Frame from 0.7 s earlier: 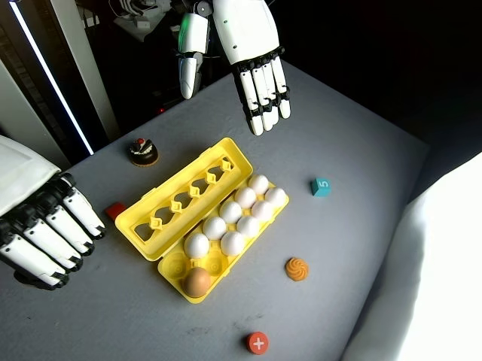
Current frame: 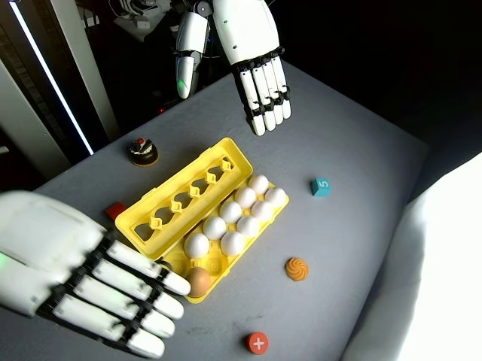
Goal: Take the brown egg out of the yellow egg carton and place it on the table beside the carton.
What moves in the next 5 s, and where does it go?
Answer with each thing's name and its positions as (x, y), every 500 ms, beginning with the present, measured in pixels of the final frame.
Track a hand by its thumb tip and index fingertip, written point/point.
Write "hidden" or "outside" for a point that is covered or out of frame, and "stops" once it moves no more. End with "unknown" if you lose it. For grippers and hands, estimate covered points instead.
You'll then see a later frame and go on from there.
brown egg: (197, 282) hidden hidden hidden hidden hidden (163, 324) hidden hidden hidden (168, 313)
left robot hand: (160, 269)/(188, 290) (174, 269)/(211, 286) (183, 271)/(222, 286) (183, 276)/(215, 291) (184, 276)/(212, 290) (175, 286)/(204, 302) (144, 321)/(176, 341) (137, 326)/(169, 343) (146, 315)/(177, 331) (152, 305)/(183, 321) (149, 302)/(182, 320)

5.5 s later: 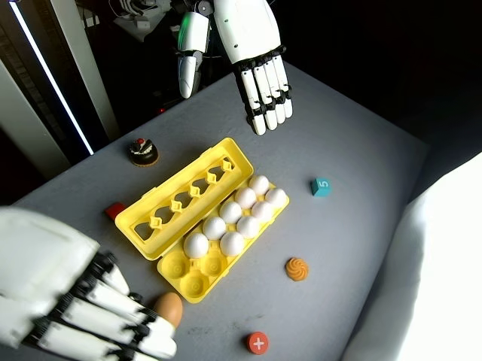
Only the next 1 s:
left robot hand: (124, 292)/(172, 332) (56, 257)/(92, 277) (15, 237)/(44, 244)

